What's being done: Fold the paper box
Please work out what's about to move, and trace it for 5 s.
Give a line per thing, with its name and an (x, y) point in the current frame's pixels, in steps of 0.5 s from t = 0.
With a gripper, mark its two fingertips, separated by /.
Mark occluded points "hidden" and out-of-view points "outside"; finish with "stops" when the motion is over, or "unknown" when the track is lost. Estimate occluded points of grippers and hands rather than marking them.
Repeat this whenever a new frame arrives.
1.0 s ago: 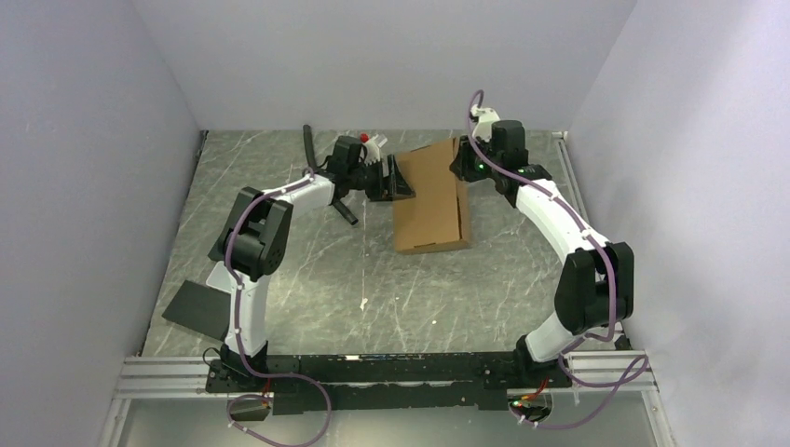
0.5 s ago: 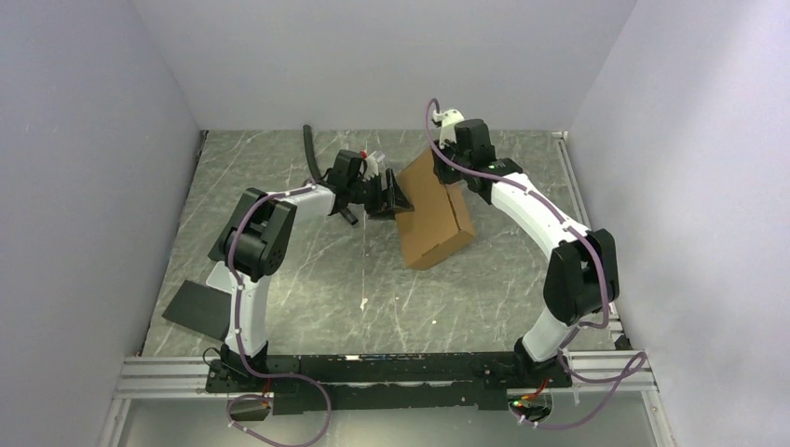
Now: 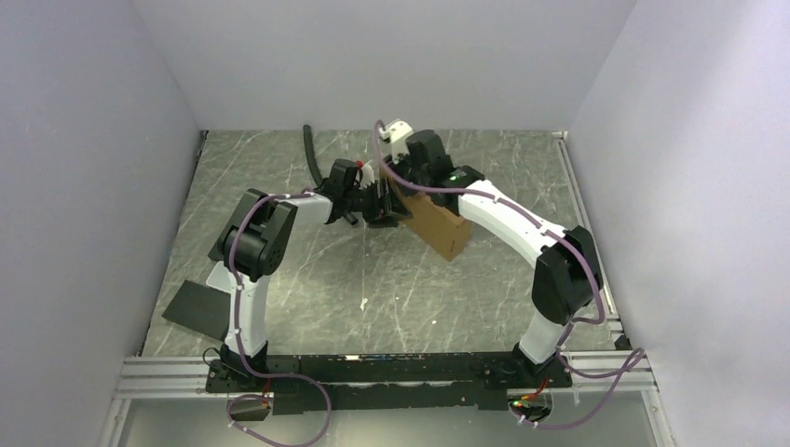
robot's left gripper: (397, 224)/(411, 215) (381, 229)/(395, 219) (372, 233)/(389, 224) (365, 230)/(386, 225) (344, 229)/(370, 229) (341, 206)/(353, 206) (388, 233)/(392, 233) (382, 230)/(397, 228) (323, 185)/(355, 185) (286, 200)/(321, 202) (277, 208)/(312, 210)
robot's right gripper: (394, 183)/(400, 179) (377, 237)/(384, 228) (414, 212)/(425, 198) (455, 221)/(470, 214) (476, 217)/(493, 212) (484, 213)/(495, 211) (468, 235)/(469, 235) (476, 227)/(479, 227) (507, 195)/(537, 181) (515, 175)/(546, 172) (527, 174)/(562, 176)

